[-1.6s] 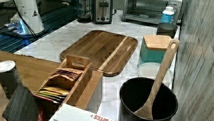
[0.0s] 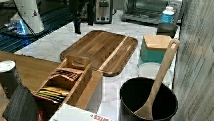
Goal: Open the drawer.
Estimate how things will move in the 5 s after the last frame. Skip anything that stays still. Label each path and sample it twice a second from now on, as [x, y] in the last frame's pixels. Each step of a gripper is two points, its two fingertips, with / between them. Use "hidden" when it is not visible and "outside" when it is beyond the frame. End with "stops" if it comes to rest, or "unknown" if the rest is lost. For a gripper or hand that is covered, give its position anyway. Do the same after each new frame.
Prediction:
wooden drawer: hidden hidden hidden hidden hidden hidden [46, 80] [52, 72] [58, 64] [62, 59] [65, 56]
black robot gripper: [78, 33]/[91, 25] [71, 41]/[85, 33] [64, 49]/[79, 41] [65, 54]/[79, 47] [65, 60]/[78, 52] [62, 66]/[75, 59] [64, 67]/[76, 60] [71, 61]/[83, 54] [78, 54]/[90, 48] [82, 50]/[94, 44] [85, 47]/[97, 41]

